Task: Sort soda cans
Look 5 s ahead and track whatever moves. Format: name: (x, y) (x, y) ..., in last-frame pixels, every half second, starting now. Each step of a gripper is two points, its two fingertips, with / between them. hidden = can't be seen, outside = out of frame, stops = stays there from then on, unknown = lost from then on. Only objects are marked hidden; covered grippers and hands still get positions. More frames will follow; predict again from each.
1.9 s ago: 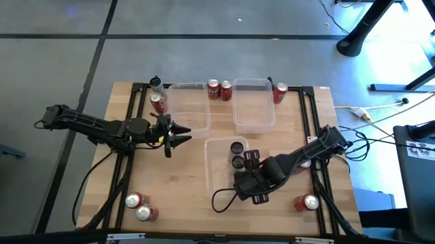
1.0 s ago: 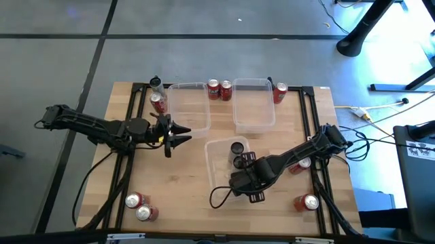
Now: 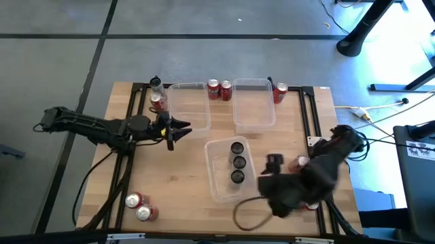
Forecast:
robot's left gripper: (191, 124)/(192, 130) (185, 106)/(192, 117) (156, 75)/(172, 82) (155, 74)/(172, 79) (149, 79)/(166, 83) (148, 80)/(164, 83) (149, 82)/(165, 85) (151, 83)/(162, 85) (151, 83)/(161, 85) (147, 78)/(158, 81) (143, 68)/(154, 73)
robot's right gripper: (264, 192)/(263, 174) (275, 181)/(279, 164) (271, 168)/(279, 154) (269, 169)/(277, 155) stops

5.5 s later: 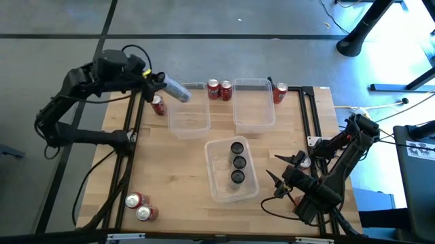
silver can with black top: (174, 88) (199, 118) (213, 143) (219, 149) (223, 155) stops
robot's left gripper: (160, 77)/(167, 84) (189, 103)/(191, 114) (208, 127)/(209, 140) (217, 136)/(219, 149) (220, 141)/(223, 154) (223, 147)/(226, 159) (223, 148)/(226, 160) (222, 147)/(225, 161) (216, 147)/(218, 161) (210, 147)/(212, 163) (209, 148)/(211, 164)
robot's right gripper: (267, 170)/(275, 156) (267, 170)/(275, 156) (267, 170)/(275, 156) (267, 170)/(275, 156) (267, 170)/(275, 156) (266, 170)/(275, 156) (266, 170)/(275, 156) (266, 170)/(275, 156) (275, 168)/(282, 154) (296, 171)/(301, 157) (304, 172)/(305, 157)

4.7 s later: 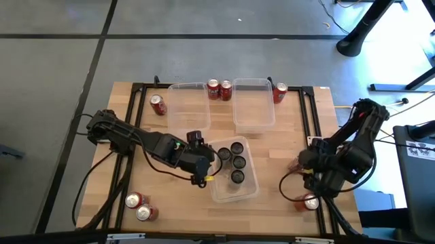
red soda can: (300, 165) (300, 165) (300, 165) (299, 164) (297, 168) (294, 173) (294, 173) (294, 172) (294, 173) (294, 174) (292, 169)
robot's right gripper: (298, 172)/(301, 157) (306, 169)/(307, 155) (305, 167)/(308, 153) (303, 166)/(306, 153) (299, 172)/(302, 158) (296, 175)/(300, 162) (295, 174)/(300, 160) (294, 175)/(299, 159) (294, 178)/(299, 162) stops

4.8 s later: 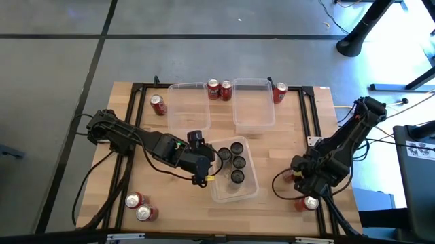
red soda can: (294, 174) (290, 162) (279, 140) (270, 115) (262, 97) (259, 93) (259, 93) (258, 95) stops
robot's right gripper: (293, 177)/(298, 165) (291, 168)/(297, 155) (280, 145)/(287, 133) (268, 117)/(278, 106) (263, 98)/(274, 89) (257, 95)/(267, 88) (256, 94)/(265, 88) (253, 97)/(262, 91) (252, 99)/(263, 90) (253, 98)/(265, 89) (269, 111)/(280, 99)

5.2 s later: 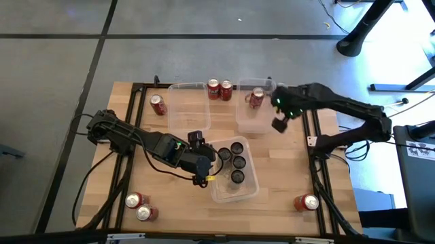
robot's left gripper: (211, 149)/(213, 164) (211, 149)/(213, 164) (213, 149)/(215, 165) (213, 149)/(215, 165) (199, 131)/(204, 145) (179, 105)/(185, 119) (172, 102)/(180, 120) (174, 110)/(179, 129) (162, 90)/(174, 103) (149, 90)/(164, 99) (147, 95)/(162, 101)
robot's right gripper: (276, 125)/(286, 111) (282, 157)/(289, 140) (299, 182)/(303, 163) (303, 190)/(306, 171) (284, 180)/(290, 160) stops

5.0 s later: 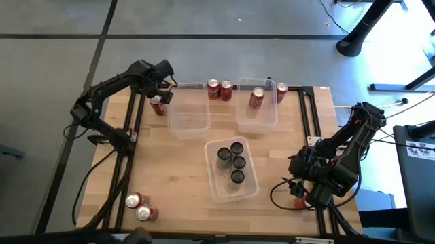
red soda can: (158, 105) (158, 105) (158, 105) (158, 106) (157, 106) (159, 98) (171, 91) (197, 95) (225, 102) (245, 107) (256, 112)
clear plastic bin: (189, 110) (189, 110) (188, 112) (192, 114) (195, 116) stops
robot's left gripper: (147, 95)/(162, 101) (150, 99)/(164, 105) (150, 99)/(165, 105) (152, 100)/(164, 105) (152, 101)/(162, 106) (152, 91)/(163, 97) (158, 83)/(169, 90) (188, 86)/(196, 95) (217, 93)/(223, 104) (239, 98)/(243, 109) (250, 104)/(252, 116)
robot's right gripper: (282, 177)/(288, 158) (282, 177)/(288, 158) (282, 176)/(288, 158) (282, 176)/(288, 157) (282, 176)/(288, 157) (281, 176)/(288, 157) (281, 175)/(287, 156) (279, 166)/(287, 148) (276, 153)/(286, 135) (274, 134)/(283, 121) (280, 117)/(281, 116)

